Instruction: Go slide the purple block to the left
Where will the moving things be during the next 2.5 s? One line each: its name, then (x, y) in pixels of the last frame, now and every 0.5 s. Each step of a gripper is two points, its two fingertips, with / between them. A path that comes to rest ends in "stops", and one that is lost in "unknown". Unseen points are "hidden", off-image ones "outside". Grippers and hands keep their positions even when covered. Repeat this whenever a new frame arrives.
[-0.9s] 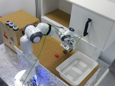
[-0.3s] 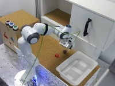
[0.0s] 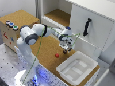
gripper: (69, 50)/(64, 47) (70, 51)/(65, 49) (68, 51)/(66, 50) (67, 52)/(67, 52) (67, 52)/(67, 52) (67, 50)/(67, 50)

